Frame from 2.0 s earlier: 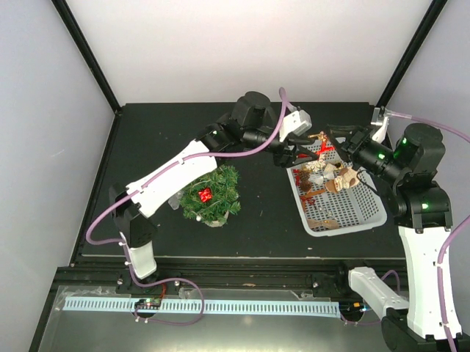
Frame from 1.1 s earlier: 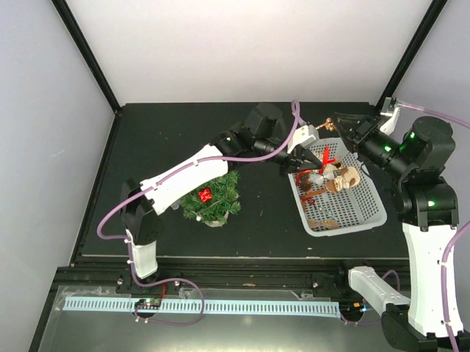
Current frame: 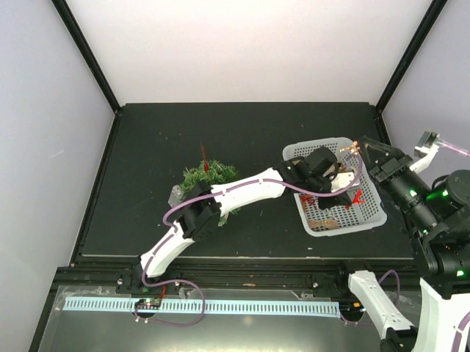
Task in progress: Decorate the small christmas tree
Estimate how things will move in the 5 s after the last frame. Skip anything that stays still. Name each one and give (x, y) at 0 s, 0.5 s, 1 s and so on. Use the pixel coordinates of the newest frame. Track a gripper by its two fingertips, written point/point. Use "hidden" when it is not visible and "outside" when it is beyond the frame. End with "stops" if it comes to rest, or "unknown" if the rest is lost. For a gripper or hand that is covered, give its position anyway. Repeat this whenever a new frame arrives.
gold berry sprig: (350, 148) (351, 160) (342, 146) (293, 152) (261, 161) (241, 172) (230, 178) (224, 183) stops
red ribbon bow: (355, 199) (343, 217) stops
left gripper: (350, 203)/(352, 200) (345, 205)/(350, 196) (302, 136)/(304, 133) (219, 117)/(220, 115) (182, 120)/(182, 117) (178, 138)/(178, 134) (178, 143)/(178, 139) (178, 144)/(178, 141) (178, 145)/(178, 143) (178, 148)/(178, 146) (179, 150)/(179, 147)
right gripper: (358, 144)/(361, 140) (362, 156)/(366, 152) (350, 141)/(353, 137) (299, 147)/(299, 143) (266, 157)/(265, 153) (246, 170)/(246, 166) (234, 175)/(234, 172) (228, 180)/(228, 176) (228, 183)/(228, 179) (226, 183)/(226, 179) (226, 182)/(220, 175)

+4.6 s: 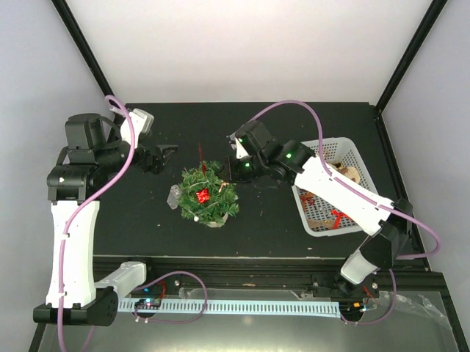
gold berry sprig: (222, 186) (225, 186) (231, 188) (232, 188) (232, 188) (227, 187) stops
right gripper: (226, 183)/(225, 179) (226, 182)/(220, 175) (231, 183)/(220, 174) (240, 183)/(238, 171) (251, 193)/(251, 184) (238, 191)/(238, 185) (234, 188)/(234, 183) (233, 187)/(233, 182) (232, 186)/(232, 181) (232, 183)/(231, 178) (257, 183)/(256, 178)

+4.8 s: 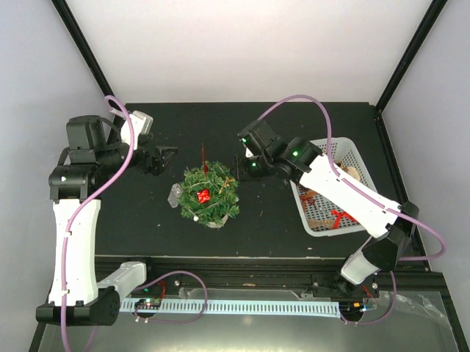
red berry sprig: (307, 199) (307, 199) (307, 199) (307, 199) (307, 199) (307, 199) (307, 199) (299, 194) (288, 186) (277, 178) (240, 195)
left gripper: (178, 150)/(178, 147) (178, 150)/(178, 147) (178, 151)/(178, 148) (176, 152)/(177, 149) (175, 152)/(176, 149) (175, 152)/(176, 149) (175, 152)/(176, 150) (175, 153)/(176, 150) (175, 154)/(176, 151) (175, 155)/(176, 152) (175, 162)/(175, 159)
right gripper: (235, 180)/(234, 176) (289, 188)/(287, 182) (303, 200)/(299, 193) (304, 202)/(300, 195) (304, 202)/(300, 196) (304, 202)/(301, 197) (305, 202)/(302, 198) (298, 197)/(295, 193) (288, 189)/(287, 185) (279, 182)/(278, 178) (243, 198)/(242, 194)

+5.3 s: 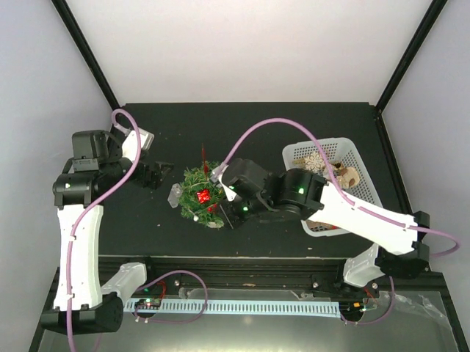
red berry sprig: (213, 208) (214, 219) hidden hidden hidden hidden hidden hidden (209, 216) stops
right gripper: (216, 211)/(215, 207) (216, 220)/(215, 216) (209, 219)/(209, 215) (206, 219)/(205, 215) (202, 218)/(202, 213) (200, 218)/(199, 213) (200, 218)/(199, 212) (204, 220)/(200, 210) (213, 221)/(207, 208) (225, 219)/(219, 205) (248, 198)/(243, 182)

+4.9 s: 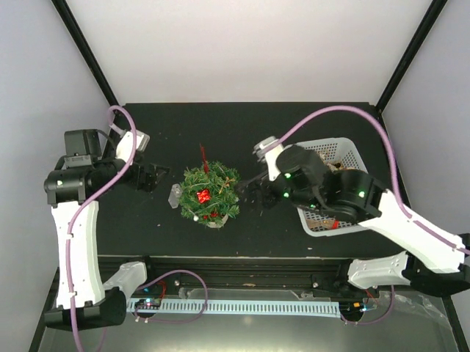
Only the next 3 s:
left gripper: (170, 171)/(170, 168) (152, 169)/(154, 166) (158, 172)/(159, 169) (144, 172)/(145, 169) (130, 171)/(131, 168) (130, 201)/(131, 198) (131, 208)/(131, 206)
right gripper: (242, 202)/(237, 186) (288, 173)/(280, 154) (294, 176)/(285, 160) (297, 181)/(288, 166) (299, 186)/(292, 171) (298, 190)/(292, 176) (297, 190)/(290, 177)

